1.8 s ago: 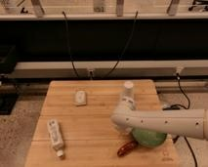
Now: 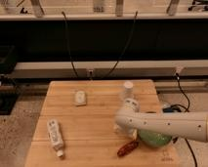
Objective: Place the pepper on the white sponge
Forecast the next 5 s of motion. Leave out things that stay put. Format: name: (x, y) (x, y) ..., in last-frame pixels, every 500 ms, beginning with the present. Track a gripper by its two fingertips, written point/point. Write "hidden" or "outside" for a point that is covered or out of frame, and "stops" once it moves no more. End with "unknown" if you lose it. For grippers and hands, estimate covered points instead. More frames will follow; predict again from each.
dark red pepper: (127, 149) (127, 149) (127, 149) (127, 149) (127, 149) (127, 149) (127, 149) (126, 147) (123, 145) (121, 142) (119, 139)
robot's right gripper: (133, 139)/(115, 132) (133, 137)/(115, 131) (135, 139)/(114, 131) (132, 139)/(109, 131) (136, 146)/(113, 135) (137, 155)/(115, 141) (139, 156)/(118, 143) (134, 152)/(125, 146) (131, 149)/(130, 148) (130, 148)/(129, 147) (129, 143)/(127, 143)

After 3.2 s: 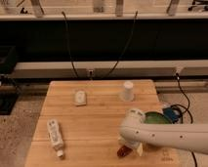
dark red pepper: (127, 149) (125, 146) (123, 144) (120, 141) (118, 138) (115, 136) (113, 133) (110, 130) (108, 128) (105, 125) (103, 122)
robot's right gripper: (137, 155)/(120, 144) (132, 150)/(129, 148) (132, 149)/(130, 148) (129, 145)/(128, 144) (126, 141)/(125, 140) (125, 136)/(123, 135) (119, 130)/(117, 129) (116, 128)/(115, 128) (113, 126)/(112, 125) (109, 123)/(108, 123) (105, 120)/(104, 120)

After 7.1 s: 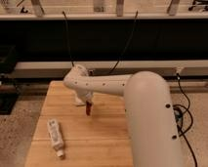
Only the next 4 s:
dark red pepper: (88, 108) (88, 107) (83, 103) (80, 100) (78, 98) (78, 98) (78, 97) (77, 97) (75, 97)
robot's right gripper: (90, 106)/(89, 106) (90, 105)/(89, 105) (85, 102)/(83, 102) (81, 99)/(80, 99) (80, 98)/(79, 98) (81, 97)/(76, 97) (87, 97)/(71, 96) stops

